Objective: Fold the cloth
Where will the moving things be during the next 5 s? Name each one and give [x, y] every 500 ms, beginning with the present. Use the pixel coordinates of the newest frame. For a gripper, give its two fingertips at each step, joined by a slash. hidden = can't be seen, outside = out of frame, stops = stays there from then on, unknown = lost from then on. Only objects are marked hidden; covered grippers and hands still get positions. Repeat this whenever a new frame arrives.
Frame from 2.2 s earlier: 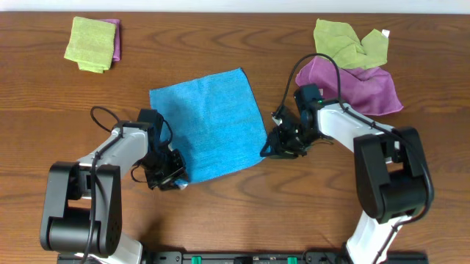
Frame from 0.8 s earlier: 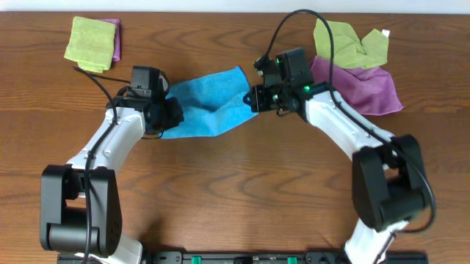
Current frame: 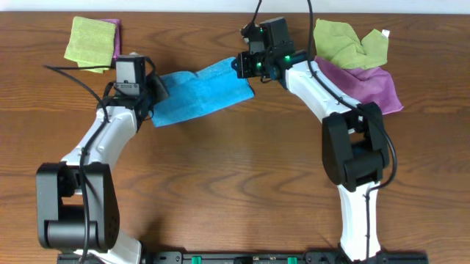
blue cloth: [202, 93] [202, 98] [203, 93] [204, 94] [204, 96] [203, 97] [204, 96] [205, 96] [207, 99] [209, 103] [208, 105]
robot's left gripper: [155, 86]/[156, 86] [156, 98]/[157, 98] [160, 84]/[161, 83] [165, 99]/[166, 99] [157, 106]/[174, 98] [147, 65]/[177, 58] [175, 84]/[176, 83] [177, 90]/[178, 90] [165, 100]/[165, 100] [166, 98]/[166, 98] [168, 102]/[169, 102]
robot's right gripper: [232, 65]/[232, 65] [237, 81]/[237, 81] [242, 69]/[242, 69] [246, 80]/[246, 80] [234, 84]/[254, 82] [235, 62]/[254, 58] [239, 70]/[239, 70] [242, 74]/[242, 74] [250, 92]/[250, 92] [254, 101]/[254, 101] [254, 101]/[254, 101]

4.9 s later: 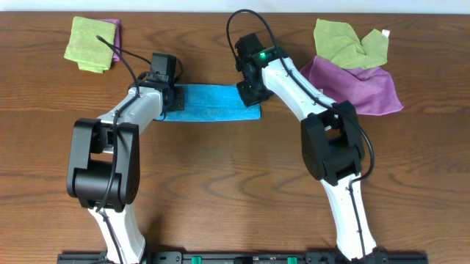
blue cloth: [209, 103] [207, 112] [206, 117] [208, 116] [211, 114] [211, 114] [211, 114] [211, 114] [212, 114] [213, 114] [222, 113]
robot's left gripper: [168, 101]/[169, 101] [165, 118]/[166, 118] [165, 120]/[166, 120] [166, 118]/[167, 118] [172, 114]/[172, 114] [172, 114]/[173, 114] [172, 114]/[173, 114] [172, 114]/[173, 114] [173, 114]/[173, 114] [173, 114]/[174, 114] [195, 113]/[196, 113]
robot's right gripper: [254, 101]/[254, 101] [258, 112]/[258, 112] [263, 100]/[263, 100] [330, 71]/[358, 72] [272, 106]/[289, 107] [264, 102]/[278, 105] [259, 104]/[274, 107] [255, 105]/[268, 111] [254, 107]/[260, 110] [254, 110]/[254, 110] [254, 97]/[254, 97]

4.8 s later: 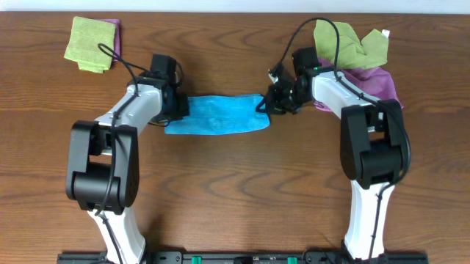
blue cloth: [217, 114] [230, 111] [237, 113] [247, 109] [244, 112] [240, 118] [235, 123] [229, 123] [223, 122] [219, 122] [219, 121]
robot's left gripper: [179, 114]/[179, 114] [210, 114]/[210, 114] [216, 116]/[217, 115] [216, 121]/[217, 121] [217, 123]/[218, 123] [216, 128]/[216, 128] [214, 129]/[215, 129] [206, 124]/[207, 124] [169, 89]/[169, 89] [125, 97]/[126, 97] [125, 97]/[126, 97]
robot's right gripper: [257, 110]/[257, 110] [245, 91]/[245, 91] [251, 100]/[251, 100] [284, 87]/[284, 87] [271, 85]/[271, 85] [263, 97]/[263, 97] [255, 108]/[255, 108] [250, 110]/[250, 110] [242, 105]/[242, 105] [226, 104]/[226, 104] [206, 120]/[206, 120]

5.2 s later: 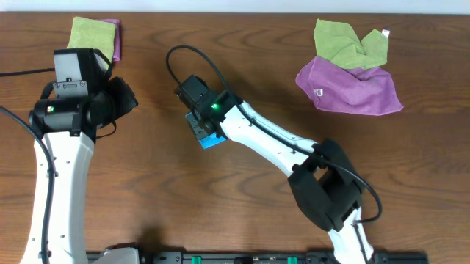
robot's left gripper: [125, 97]/[126, 97] [125, 97]/[126, 97] [124, 92]/[125, 92] [114, 91]/[117, 89] [127, 107]/[137, 102] [161, 141]/[175, 132] [172, 137]/[187, 127] [178, 139]/[195, 129] [186, 132]/[201, 122] [195, 133]/[211, 123] [187, 132]/[202, 122]
robot's right gripper: [207, 123]/[207, 123] [208, 127]/[208, 127] [190, 141]/[210, 131] [200, 91]/[228, 76] [255, 78]/[286, 67] [256, 99]/[256, 99] [250, 106]/[250, 106] [252, 112]/[252, 112] [241, 115]/[241, 115] [233, 119]/[233, 119] [234, 121]/[234, 121]

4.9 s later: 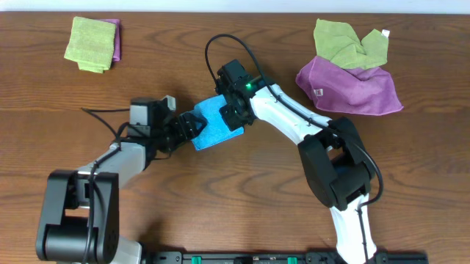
blue cloth: [217, 122] [216, 123] [216, 123] [193, 92] [164, 53] [137, 24] [119, 34] [102, 44] [88, 52] stops
robot's left gripper: [190, 133]/[205, 124] [179, 136]/[194, 125] [178, 136]/[193, 125] [198, 133]/[208, 124] [194, 107]/[194, 107] [113, 27]/[113, 26] [75, 35]/[75, 35] [83, 47]/[84, 46] [89, 64]/[91, 40] [83, 67]/[82, 43] [87, 71]/[84, 47]
robot's right gripper: [234, 121]/[234, 121] [236, 123]/[236, 123] [235, 122]/[235, 122] [232, 122]/[232, 122] [244, 115]/[244, 115] [265, 88]/[265, 88] [265, 88]/[265, 88] [266, 91]/[266, 91] [263, 92]/[263, 92] [259, 94]/[259, 94] [257, 95]/[257, 95]

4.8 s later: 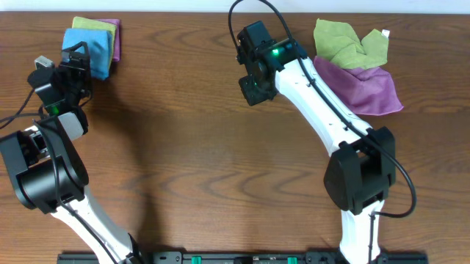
blue cloth: [87, 54] [88, 58] [92, 62] stops
robot's left gripper: [86, 67]/[84, 44] [79, 79]/[73, 56] [90, 93]/[83, 69] [90, 98]/[84, 75] [90, 126]/[87, 101] [53, 126]/[75, 103] [92, 149]/[126, 138] [133, 219]/[175, 221] [139, 233]/[182, 236] [132, 229]/[177, 232] [140, 166]/[177, 185]
robot's right gripper: [257, 95]/[257, 95] [254, 95]/[254, 95] [246, 99]/[246, 99] [245, 99]/[245, 99] [247, 100]/[247, 100] [250, 98]/[288, 81] [304, 126]/[355, 109] [327, 203]/[370, 186] [327, 210]/[369, 191] stops

